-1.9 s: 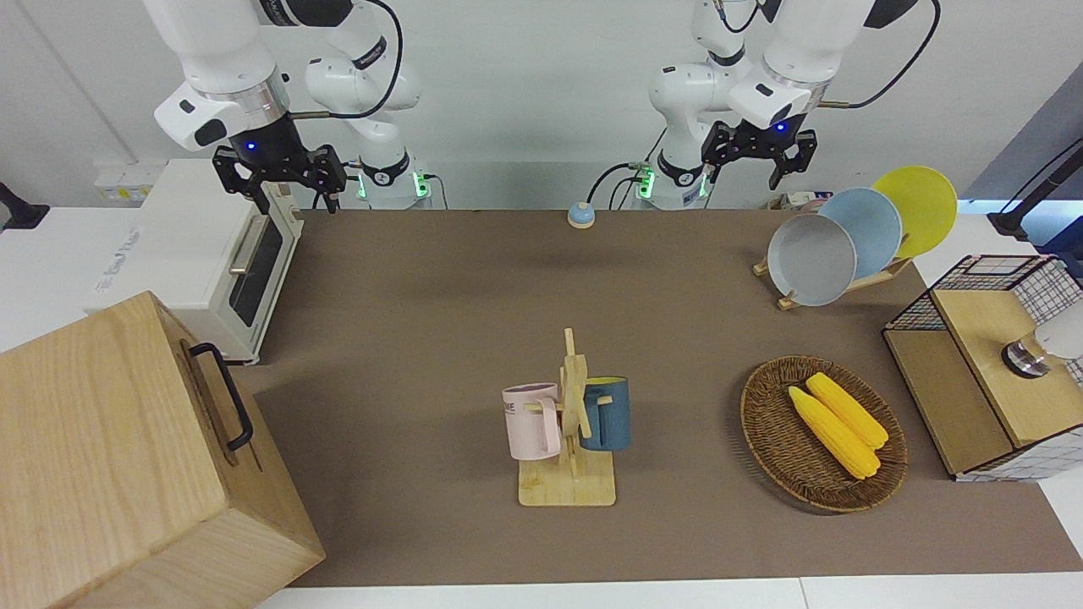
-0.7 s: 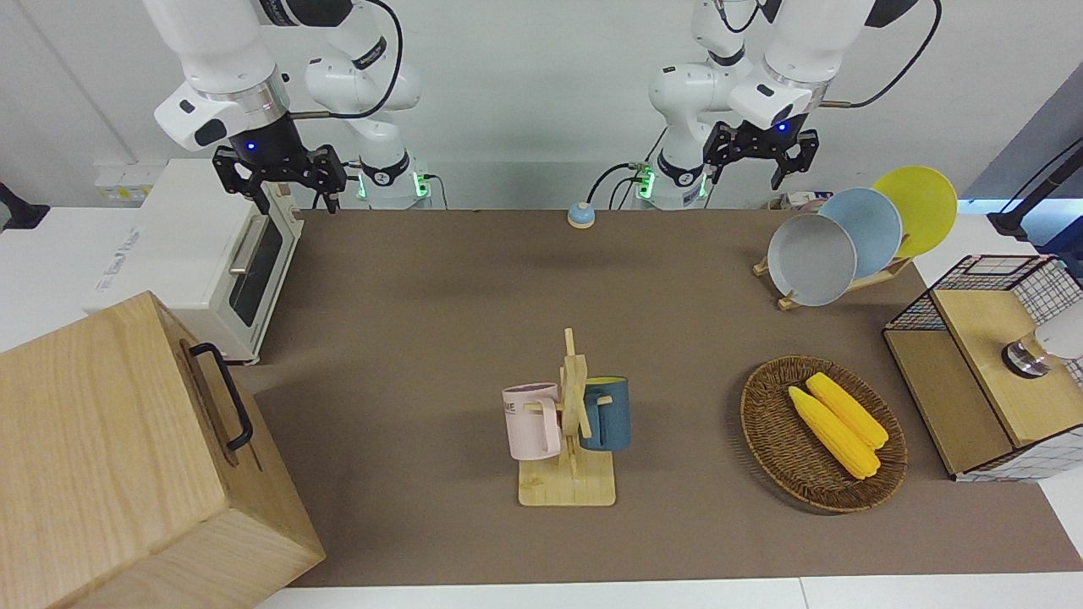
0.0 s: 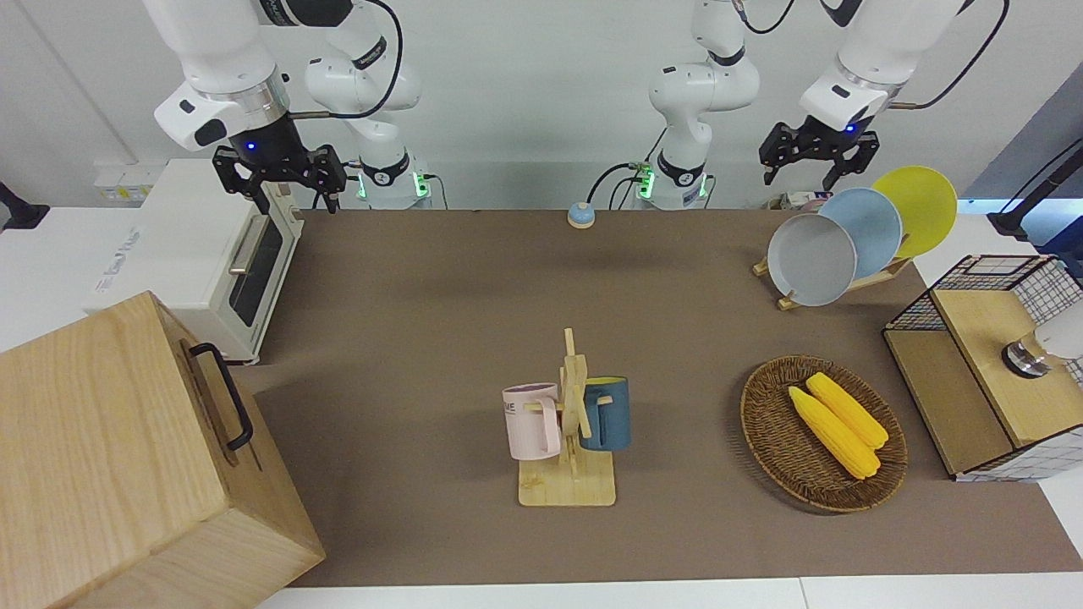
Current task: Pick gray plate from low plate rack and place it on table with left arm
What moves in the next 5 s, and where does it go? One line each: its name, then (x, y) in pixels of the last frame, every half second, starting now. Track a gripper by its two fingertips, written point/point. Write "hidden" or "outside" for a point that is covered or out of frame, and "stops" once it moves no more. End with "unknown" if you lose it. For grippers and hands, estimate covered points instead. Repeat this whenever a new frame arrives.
robot's left gripper: (769, 181)/(823, 186) (814, 179)/(870, 182) (825, 181)/(881, 183) (835, 183)/(890, 185) (833, 191)/(887, 193) (834, 203)/(886, 204) (835, 220)/(885, 220) (829, 242)/(876, 241) (818, 253)/(864, 252) (826, 255)/(851, 255) (833, 256)/(839, 255)

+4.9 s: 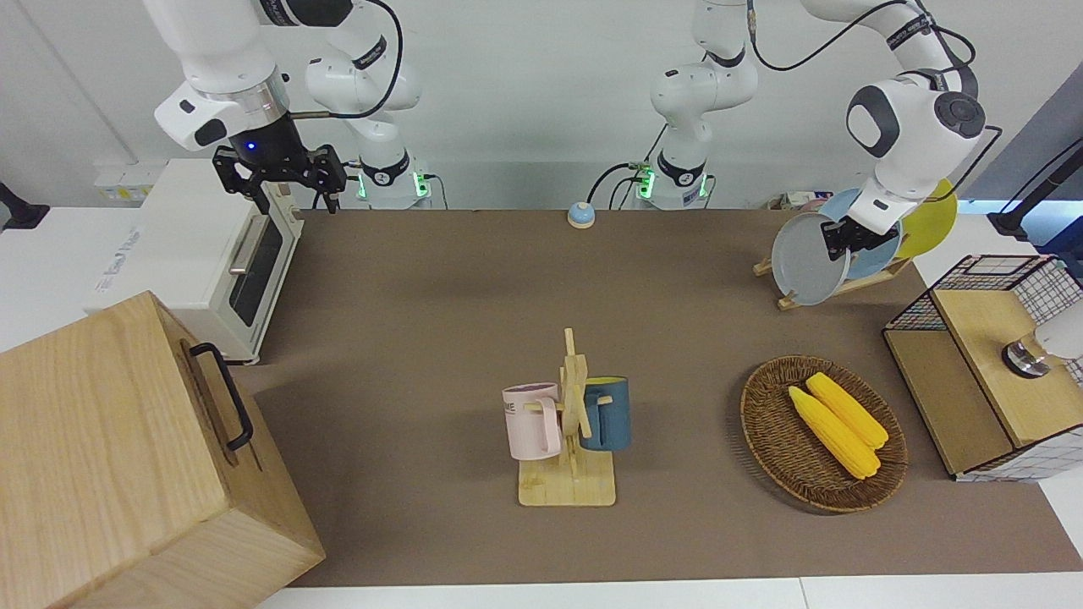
gray plate: (811, 259) (819, 238) (817, 206) (787, 181) (752, 175) (729, 196) (711, 225) (695, 249) (680, 264) (670, 271) (667, 276)
robot's left gripper: (833, 256)/(839, 256) (834, 249)/(838, 249) (845, 203)/(849, 202) (812, 178)/(816, 177) (773, 176)/(777, 176) (748, 198)/(751, 199) (736, 226)/(738, 227) (716, 254)/(719, 255) (708, 266)/(711, 267) (695, 267)/(717, 275) (718, 262)/(756, 271)

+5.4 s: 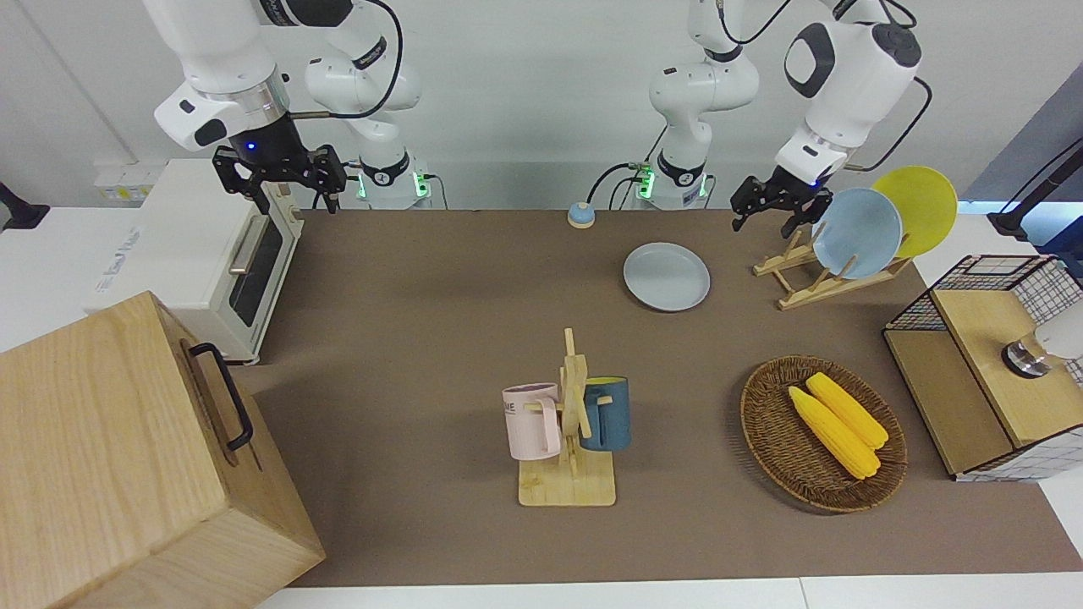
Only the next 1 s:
robot's left gripper: (736, 229)/(781, 235) (757, 198)/(808, 204) (756, 194)/(809, 198)

